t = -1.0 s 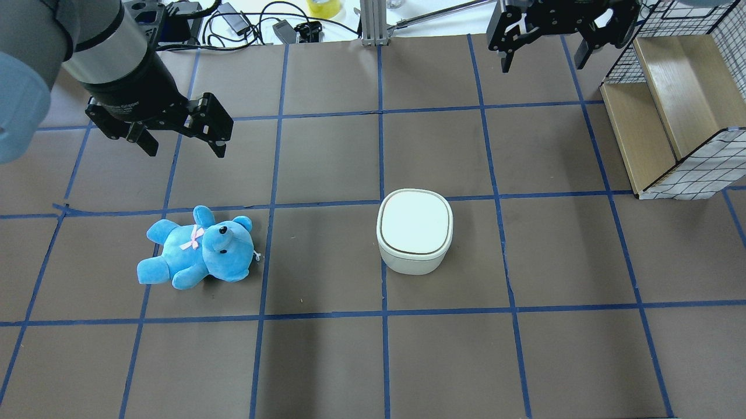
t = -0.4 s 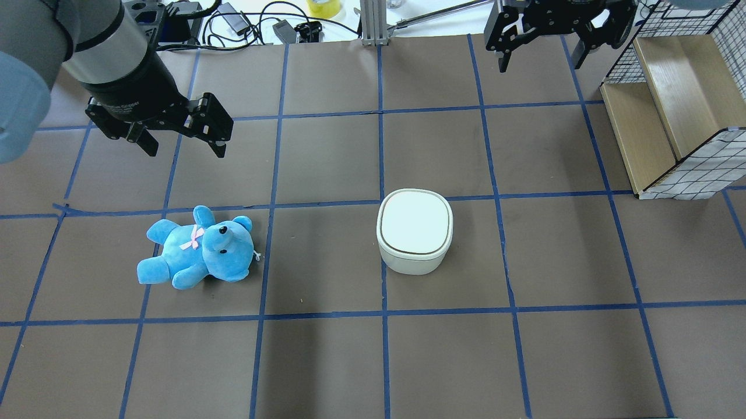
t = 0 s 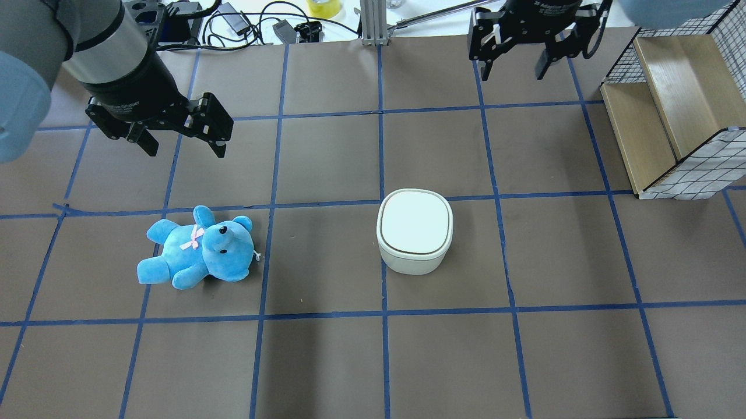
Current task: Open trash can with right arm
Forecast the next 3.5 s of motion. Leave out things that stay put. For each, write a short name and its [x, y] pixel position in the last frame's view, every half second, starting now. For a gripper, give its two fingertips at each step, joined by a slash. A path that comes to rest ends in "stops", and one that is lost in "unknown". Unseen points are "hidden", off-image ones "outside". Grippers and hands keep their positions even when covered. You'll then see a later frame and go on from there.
robot's right gripper: [485, 76]/[536, 76] [442, 133]/[453, 133] [442, 184]/[445, 184] [435, 212]/[439, 212] [432, 220]/[437, 220] [431, 163]/[449, 165] [448, 102]/[506, 105] [467, 91]/[529, 92]

